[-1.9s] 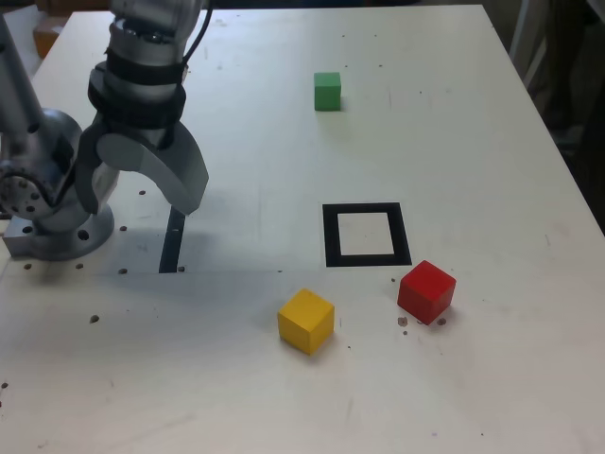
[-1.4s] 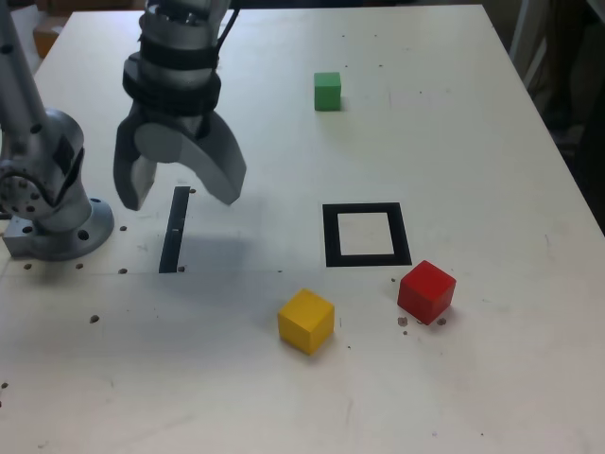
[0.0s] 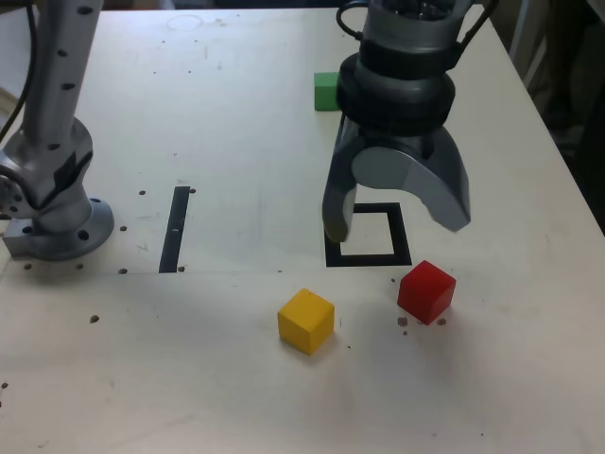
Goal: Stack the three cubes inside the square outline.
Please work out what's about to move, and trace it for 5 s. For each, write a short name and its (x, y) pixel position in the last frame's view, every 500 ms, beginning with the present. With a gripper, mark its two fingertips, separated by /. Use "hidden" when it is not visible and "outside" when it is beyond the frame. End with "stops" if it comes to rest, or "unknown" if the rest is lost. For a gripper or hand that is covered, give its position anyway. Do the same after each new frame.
red cube: (426, 292) (426, 292) (426, 292) (428, 292) (434, 293) (440, 293) (441, 279) (432, 243) (411, 215) (372, 199) (362, 203)
gripper: (446, 245)/(348, 223) (451, 288)/(362, 265) (463, 273)/(381, 279) (451, 287)/(379, 299) (464, 285)/(401, 301) (437, 289)/(405, 299) (443, 300)/(422, 306) (427, 276)/(412, 279) (388, 213)/(372, 211) (351, 197)/(337, 196) (367, 214)/(353, 213)

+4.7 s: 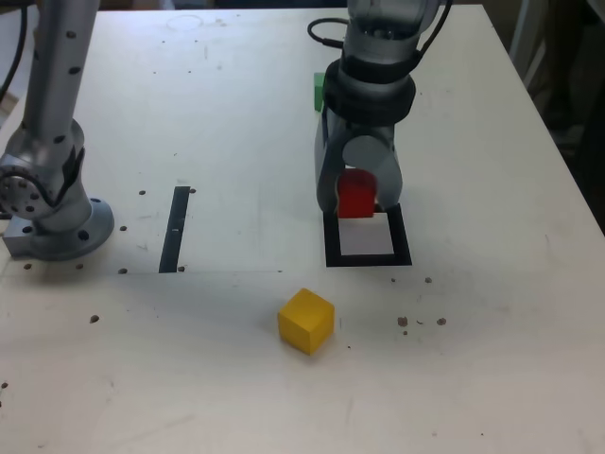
red cube: (356, 193) (365, 211) (365, 219) stops
yellow cube: (306, 321) (306, 321) (306, 321) (306, 321) (306, 321) (306, 321) (305, 321) (304, 321) (300, 320) (298, 308) (296, 218)
gripper: (354, 202)/(339, 201) (370, 222)/(355, 221) (407, 229)/(343, 225) (393, 215)/(315, 207) (368, 226)/(277, 200) (332, 292)/(251, 234) (329, 355)/(261, 293) (308, 354)/(265, 315) (297, 336)/(277, 318) (289, 325)/(279, 317) (278, 227)/(267, 222)

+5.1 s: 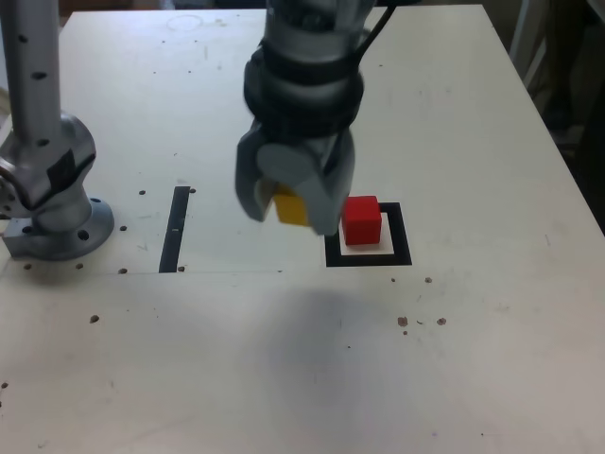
yellow cube: (296, 197) (327, 174) (349, 183) (362, 180) (365, 185) (364, 191) stops
gripper: (292, 212)/(280, 208) (325, 182)/(312, 180) (342, 196)/(330, 194) (354, 196)/(343, 195) (363, 204)/(346, 202) (382, 211)/(342, 205) (411, 216)/(335, 204) (411, 202)/(329, 190) (396, 104)/(314, 100) (362, 65)/(291, 59) (363, 84)/(303, 75)

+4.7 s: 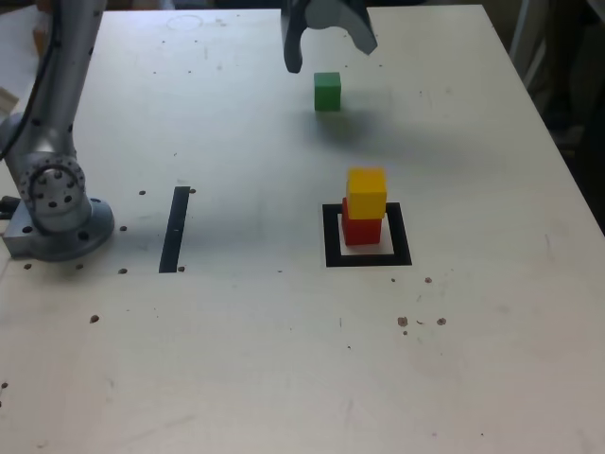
green cube: (327, 92) (327, 92) (327, 92) (330, 87) (332, 83) (345, 83) (360, 83) (358, 122) (359, 148) (365, 157) (365, 161)
gripper: (365, 69)/(299, 62) (356, 95)/(302, 85) (341, 105)/(308, 99) (335, 102)/(319, 100) (329, 94)/(321, 93) (356, 56)/(347, 55) (357, 99)/(346, 98) (344, 146)/(332, 144) (358, 163)/(341, 159) (370, 172)/(350, 168) (388, 180)/(346, 171)

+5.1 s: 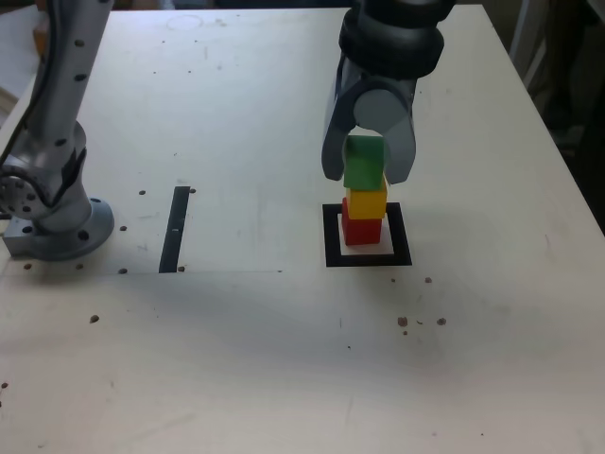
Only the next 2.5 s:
gripper: (389, 181)/(346, 172) (408, 185)/(345, 171) (434, 173)/(345, 157) (416, 132)/(320, 120) (267, 122)/(174, 104) (204, 174)/(119, 153)

